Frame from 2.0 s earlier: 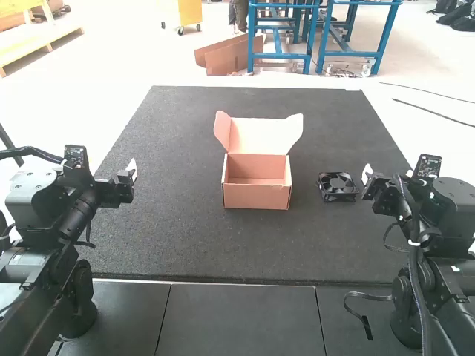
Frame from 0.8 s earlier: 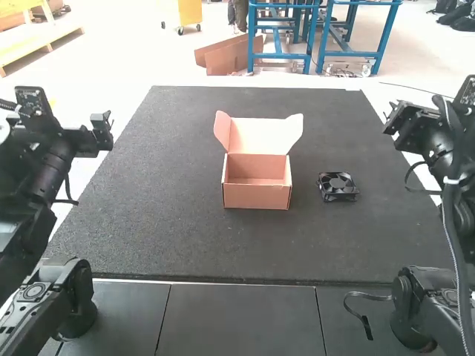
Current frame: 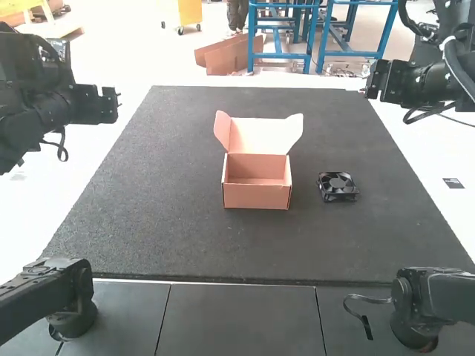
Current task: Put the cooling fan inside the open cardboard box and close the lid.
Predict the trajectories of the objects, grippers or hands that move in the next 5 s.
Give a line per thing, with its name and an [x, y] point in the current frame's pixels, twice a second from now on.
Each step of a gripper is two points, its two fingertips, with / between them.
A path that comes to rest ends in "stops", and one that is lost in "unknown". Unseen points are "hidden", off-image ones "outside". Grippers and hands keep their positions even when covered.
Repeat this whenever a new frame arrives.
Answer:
black cooling fan: [338, 187] [338, 187] [338, 187] [338, 187] [338, 187] [338, 187] [338, 187] [340, 187] [332, 170] [320, 150] [309, 129]
robot's left gripper: [71, 95]/[117, 95] [113, 106]/[153, 109] [150, 120]/[186, 121] [159, 125]/[194, 128] [159, 124]/[194, 126] [159, 121]/[194, 124] [159, 122]/[194, 124] [159, 122]/[194, 124] [159, 122]/[194, 125] [160, 118]/[195, 120] [159, 127]/[194, 130]
robot's right gripper: [363, 89]/[403, 94] [370, 110]/[409, 113] [354, 150]/[388, 153] [356, 174]/[389, 174] [356, 172]/[386, 172] [353, 177]/[382, 177] [351, 185]/[380, 185] [355, 187]/[358, 187] [355, 182]/[355, 182] [362, 149]/[362, 149] [331, 133]/[331, 133]

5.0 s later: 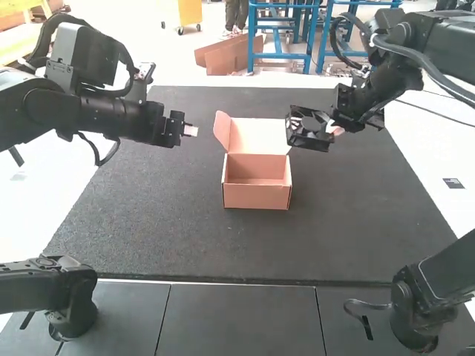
black cooling fan: [309, 129] [268, 139] [259, 153] [251, 166] [253, 179] [254, 185] stops
robot's left gripper: [159, 127]/[194, 130] [152, 141]/[187, 149] [148, 138]/[183, 149] [148, 137]/[183, 148] [149, 129]/[184, 140] [156, 112]/[192, 119] [162, 113]/[197, 114] [165, 120]/[198, 121] [169, 118]/[201, 118] [188, 118]/[219, 118] [189, 120]/[219, 120]
robot's right gripper: [331, 133]/[331, 133] [287, 141]/[287, 141] [278, 156]/[278, 156] [269, 167]/[269, 167] [266, 173]/[275, 174] [248, 116]/[277, 123] [301, 101]/[333, 103] [295, 116]/[325, 118] [287, 117]/[316, 119] [289, 114]/[311, 117] [295, 117]/[302, 119]

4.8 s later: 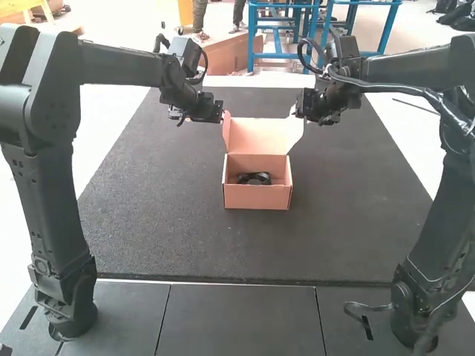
cardboard box with hinged lid: [258, 161] [258, 161] [258, 161] [258, 161] [258, 161] [258, 161] [258, 161] [258, 161] [258, 163] [256, 167] [256, 174]
robot's left gripper: [190, 119]/[220, 119] [189, 122]/[219, 122] [188, 123]/[219, 123] [188, 123]/[219, 123] [188, 124]/[218, 124] [194, 121]/[224, 121] [197, 128]/[228, 129] [194, 132]/[226, 132] [198, 145]/[229, 146] [193, 148]/[225, 149] [197, 157]/[227, 158]
robot's right gripper: [292, 116]/[307, 119] [295, 117]/[300, 118] [295, 127]/[295, 127] [294, 127]/[296, 127] [294, 122]/[296, 123] [293, 124]/[293, 124] [294, 131]/[294, 131] [291, 140]/[291, 140] [292, 153]/[292, 153] [287, 167]/[287, 167] [285, 182]/[285, 182]

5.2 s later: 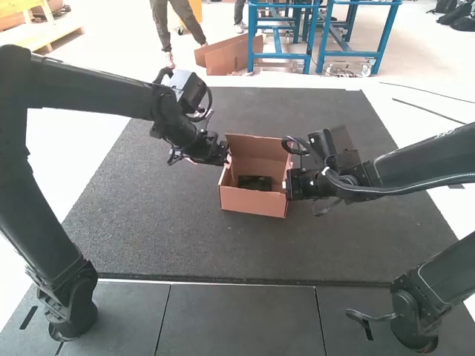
cardboard box with hinged lid: [255, 176] [256, 178] [259, 179] [259, 179] [258, 189] stops
robot's left gripper: [198, 161]/[229, 162] [182, 164]/[215, 169] [152, 134]/[186, 142] [209, 113]/[240, 122] [240, 144]/[269, 156] [241, 167]/[270, 179] [241, 168]/[271, 179] [185, 61]/[221, 61] [144, 59]/[182, 58] [109, 73]/[150, 73] [105, 108]/[148, 115]
robot's right gripper: [285, 185]/[285, 185] [277, 190]/[291, 185] [278, 161]/[308, 154] [300, 137]/[333, 132] [306, 122]/[340, 123] [306, 131]/[339, 134] [308, 132]/[342, 135] [317, 76]/[352, 81] [336, 84]/[374, 88] [363, 113]/[405, 114] [357, 136]/[397, 136]

